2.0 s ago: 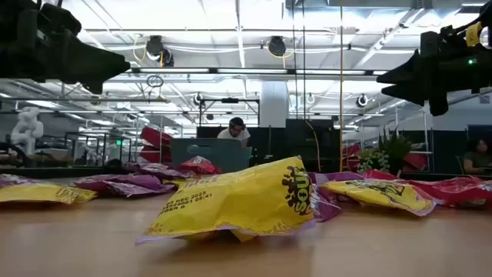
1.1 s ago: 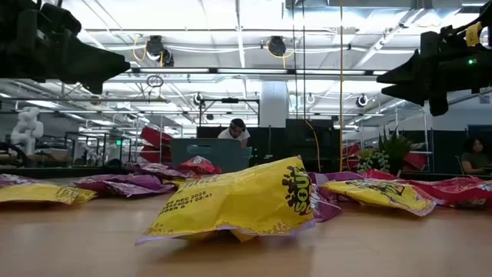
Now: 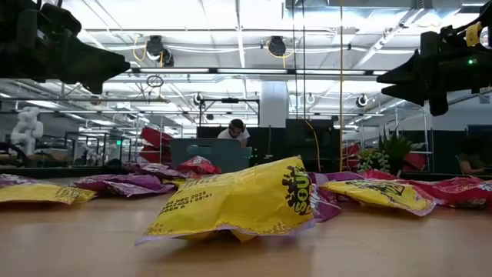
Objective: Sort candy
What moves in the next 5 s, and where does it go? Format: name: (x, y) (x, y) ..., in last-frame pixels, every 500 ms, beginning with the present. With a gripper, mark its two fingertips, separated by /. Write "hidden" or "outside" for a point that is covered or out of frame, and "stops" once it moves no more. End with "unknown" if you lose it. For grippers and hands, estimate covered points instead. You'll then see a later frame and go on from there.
robot's right gripper: (377, 81)/(382, 91) (377, 81)/(382, 91) (377, 81)/(382, 91) (377, 81)/(382, 91) (377, 81)/(382, 91) (377, 81)/(382, 91) (377, 77)/(380, 90) (377, 80)/(382, 93) (374, 81)/(377, 92) (361, 62)/(368, 73) (377, 72)/(395, 78)

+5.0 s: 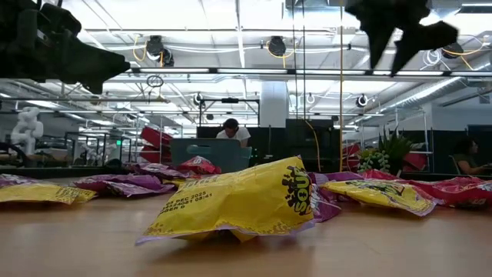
green plastic basket: hidden hidden hidden hidden hidden hidden hidden hidden (379, 41) (342, 94) (305, 148)
robot's right gripper: (377, 72)/(395, 78) (433, 60)/(465, 64) outside outside outside outside outside outside (359, 60)/(359, 60) (307, 104)/(307, 104) (286, 150)/(286, 150)

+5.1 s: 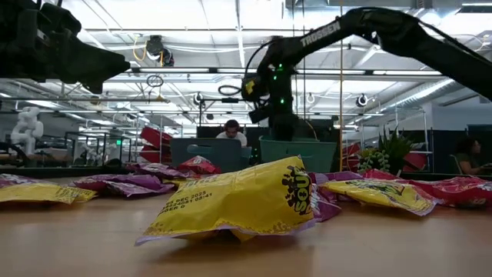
grey plastic basket: (211, 156) (168, 156) (141, 156) stops
green plastic basket: (298, 158) (246, 154) (217, 152) (225, 155) stops
red candy bag: (198, 167) (194, 166) (191, 165) stops
robot's left gripper: (129, 66)/(123, 60) (129, 66)/(123, 60) (129, 66)/(123, 60) (129, 66)/(123, 60) (129, 66)/(123, 60) (129, 66)/(123, 60) (129, 66)/(123, 60) (129, 56)/(124, 48) (130, 49)/(124, 38) (130, 39)/(124, 24) (130, 40)/(120, 13)
robot's right gripper: (283, 157)/(283, 157) (250, 163)/(250, 163) (221, 156)/(221, 156) (235, 159)/(235, 159) (241, 162)/(241, 160) (258, 113)/(262, 114) (274, 39)/(283, 44) outside/(290, 9) (289, 9)/(302, 18) outside/(299, 9) outside/(272, 6)

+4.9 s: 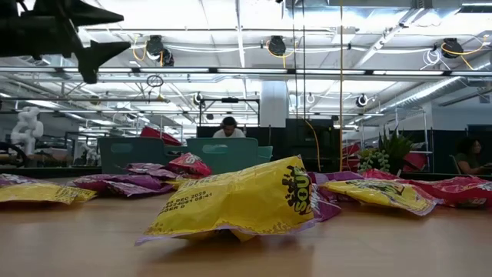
orange plastic basket: hidden hidden hidden hidden hidden hidden hidden (54, 62) (132, 63) (241, 68) (261, 79)
robot's left gripper: (130, 42)/(122, 16) (99, 72)/(95, 48) (49, 106)/(53, 79) outside outside outside outside (21, 132)/(21, 132) (117, 115)/(117, 115) (211, 105)/(211, 105) (217, 111)/(218, 111)
robot's right gripper: outside/(276, 2) (236, 25)/(257, 39) (239, 45)/(259, 56) (242, 48)/(261, 57) (241, 47)/(261, 57) (239, 45)/(259, 55) (246, 45)/(265, 54) (280, 63)/(300, 70) (346, 50)/(363, 65) (318, 8)/(331, 27) (307, 66)/(319, 77)

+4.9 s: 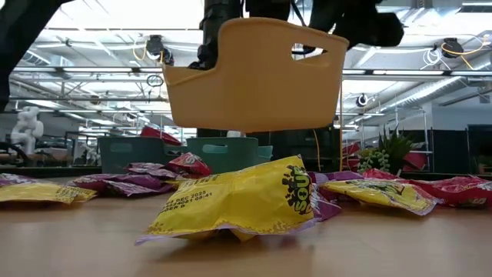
orange plastic basket: (258, 79) (271, 78) (276, 73) (282, 69) (288, 65) (299, 98) (310, 131) (320, 154) (324, 159) stops
robot's left gripper: (217, 111)/(218, 111) (224, 109)/(225, 109) (226, 107)/(230, 105) (224, 76)/(232, 69) outside (138, 31)/(137, 22) (119, 45)/(116, 36) (125, 43)/(124, 34) (125, 43)/(124, 34) (130, 44)/(128, 37) (142, 63)/(143, 60)
robot's right gripper: (307, 54)/(319, 67) (318, 94)/(320, 96) (321, 91)/(321, 91) (319, 88)/(319, 88) (328, 85)/(328, 85) (324, 95)/(324, 95) (336, 140)/(336, 140) (349, 163)/(349, 163) (350, 164)/(353, 164) (339, 140)/(354, 145) (307, 103)/(320, 114)

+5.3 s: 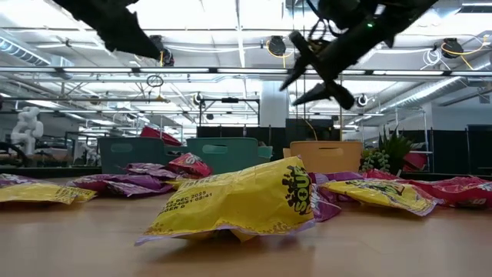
grey plastic basket: (139, 156) (139, 156) (139, 156) (139, 156) (139, 156) (139, 156) (139, 156) (141, 156) (145, 156) (149, 156) (151, 156)
robot's left gripper: (159, 55)/(161, 53) (159, 84)/(162, 81) (158, 90)/(160, 86) (159, 89)/(161, 85) (159, 88)/(161, 84) (159, 89)/(162, 83) (159, 89)/(162, 83) (146, 101)/(154, 95) (125, 114)/(138, 111) (94, 142)/(113, 143) (94, 156)/(113, 153)
robot's right gripper: (277, 91)/(288, 104) (222, 87)/(235, 97) (222, 121)/(229, 127) (230, 143)/(232, 144) (250, 147)/(250, 147) (253, 147)/(253, 147) (252, 112)/(253, 112) (277, 93)/(278, 94) (323, 88)/(325, 90) (322, 78)/(323, 79) (322, 78)/(324, 80)

